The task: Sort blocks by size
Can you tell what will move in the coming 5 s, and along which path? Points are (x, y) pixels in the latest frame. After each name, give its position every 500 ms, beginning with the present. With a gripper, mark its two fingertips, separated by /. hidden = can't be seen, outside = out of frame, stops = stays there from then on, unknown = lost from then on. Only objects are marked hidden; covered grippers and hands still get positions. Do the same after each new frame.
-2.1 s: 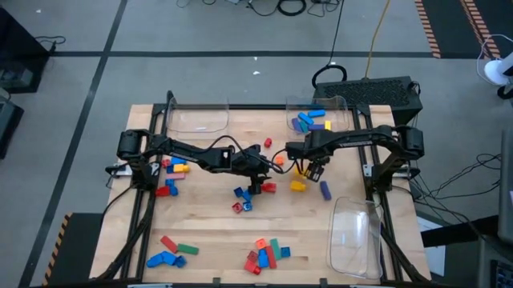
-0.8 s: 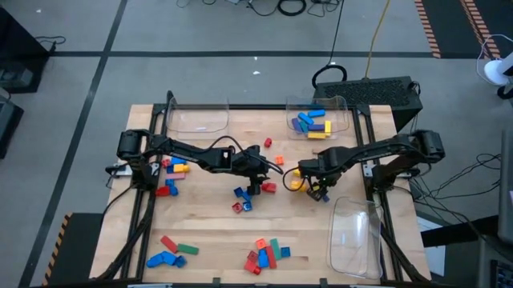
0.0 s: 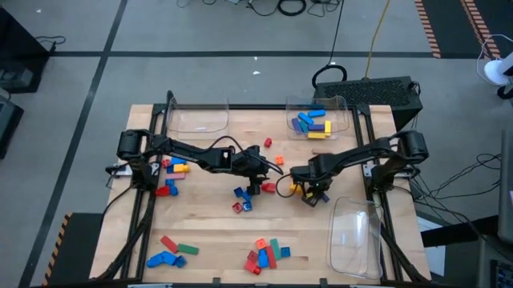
purple rectangular block: (322, 194) (321, 191) hidden (314, 126) (316, 126) hidden hidden (317, 126) hidden (317, 126) (317, 126)
robot's right gripper: (317, 195)/(320, 190) (314, 185)/(315, 184) (306, 137)/(308, 136) (310, 116)/(313, 115) (310, 125)/(315, 120) (311, 146)/(315, 140) (319, 152)/(324, 148) (318, 151)/(323, 147) (315, 155)/(318, 153) (304, 167)/(305, 165) (312, 175)/(313, 166)

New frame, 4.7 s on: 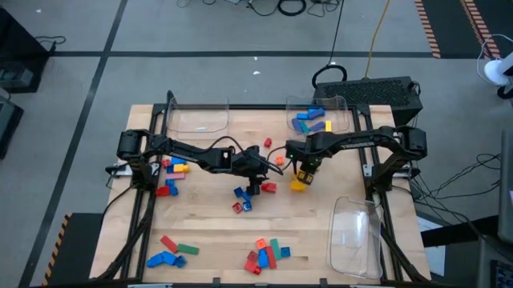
robot's left gripper: (268, 168)/(268, 178) (267, 169)/(268, 179) (266, 168)/(267, 178) (267, 170)/(267, 180) (267, 173)/(267, 183) (270, 190)/(267, 199) (269, 214)/(264, 224) (233, 199)/(232, 209) (191, 177)/(192, 187) (180, 171)/(184, 180) (176, 175)/(181, 183)
robot's right gripper: (308, 169)/(310, 164) (311, 175)/(312, 167) (306, 168)/(307, 165) (309, 136)/(311, 133) (311, 121)/(317, 117) (302, 143)/(309, 136) (296, 182)/(301, 174) (281, 217)/(285, 208) (271, 221)/(276, 212) (265, 224)/(268, 215) (265, 224)/(268, 215)

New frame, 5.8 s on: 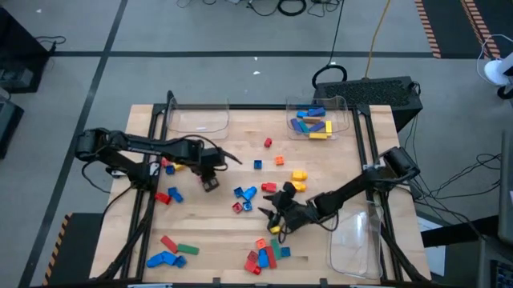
pink rectangular block: hidden hidden (248, 187) (248, 187) (248, 186) (266, 161) hidden hidden hidden (297, 131) (297, 131)
robot's left gripper: (211, 172)/(213, 176) (249, 181)/(250, 186) (255, 186)/(255, 192) (258, 185)/(257, 191) (258, 186)/(257, 192) (248, 169)/(248, 183) (236, 172)/(236, 185) (232, 175)/(233, 187) (234, 179)/(235, 192) (243, 222)/(239, 235) (224, 241)/(221, 254)
robot's right gripper: (258, 207)/(262, 198) (249, 203)/(253, 193) (246, 200)/(249, 189) (246, 198)/(249, 187) (246, 191)/(248, 187) (262, 164)/(264, 160) (293, 119)/(296, 118) (296, 115)/(301, 115) (285, 125)/(295, 121) (266, 172)/(272, 165) (272, 209)/(277, 199)

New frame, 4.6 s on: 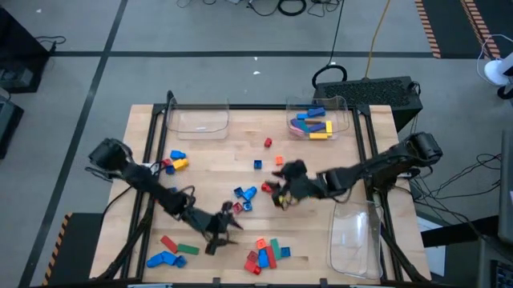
green rectangular block: (188, 249) (188, 249) hidden hidden hidden (200, 242) (226, 221) (241, 203) (249, 198) hidden hidden
robot's left gripper: (243, 231)/(239, 245) (215, 238)/(213, 252) (195, 248)/(194, 262) (187, 237)/(186, 251) (191, 236)/(191, 248) (199, 238)/(199, 244) (229, 216)/(228, 222) (238, 196)/(238, 201) (244, 191)/(243, 197) (244, 186)/(244, 194) (225, 178)/(227, 187)
robot's right gripper: (265, 182)/(271, 175) (273, 212)/(277, 202) (271, 214)/(276, 204) (268, 212)/(273, 202) (268, 212)/(273, 202) (266, 221)/(269, 210) (253, 227)/(256, 218) (245, 204)/(249, 197) (247, 197)/(249, 193) (248, 190)/(248, 189) (279, 148)/(281, 147)

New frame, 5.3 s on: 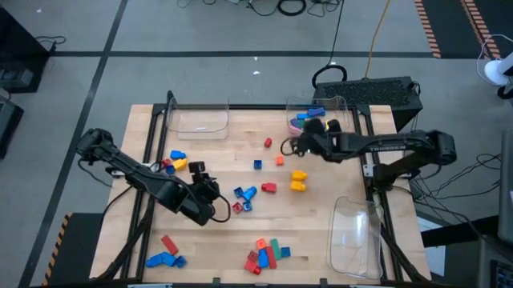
red rectangular block: (169, 244) (169, 244) (169, 244) hidden hidden hidden hidden hidden hidden hidden (223, 209)
robot's left gripper: (216, 178)/(217, 187) (210, 183)/(210, 193) (195, 205)/(194, 215) (176, 232)/(171, 241) (173, 237)/(168, 246) (169, 240)/(164, 249) (168, 241)/(162, 251) (169, 241)/(160, 256) (173, 242)/(169, 249) (196, 222)/(194, 229) (221, 207)/(220, 214)
robot's right gripper: (305, 128)/(306, 127) (310, 116)/(315, 114) (298, 129)/(305, 125) (286, 144)/(292, 139) (285, 148)/(290, 143) (284, 150)/(290, 145) (284, 151)/(290, 146) (283, 154)/(289, 148) (283, 154)/(289, 149) (279, 167)/(284, 161) (257, 195)/(256, 186)

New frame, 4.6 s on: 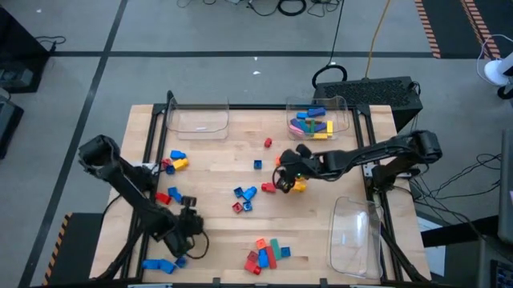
red rectangular block: hidden (223, 209) (238, 196) (244, 194) (249, 190) (253, 185) (264, 172) (296, 128) (307, 117) (308, 120) (309, 122)
robot's left gripper: (201, 217)/(199, 224) (226, 206)/(225, 212) (242, 195)/(241, 201) (248, 194)/(247, 199) (251, 192)/(250, 198) (253, 191)/(252, 197) (251, 178)/(251, 184) (249, 168)/(251, 174) (249, 167)/(251, 174) (249, 164)/(251, 170) (250, 177)/(250, 184)
robot's right gripper: (275, 171)/(279, 165) (256, 198)/(254, 190) (253, 200)/(250, 193) (251, 197)/(248, 190) (251, 197)/(248, 191) (251, 194)/(250, 192) (264, 173)/(264, 171) (301, 132)/(302, 130) (310, 119)/(312, 117) (306, 121)/(310, 118) (289, 144)/(292, 140)

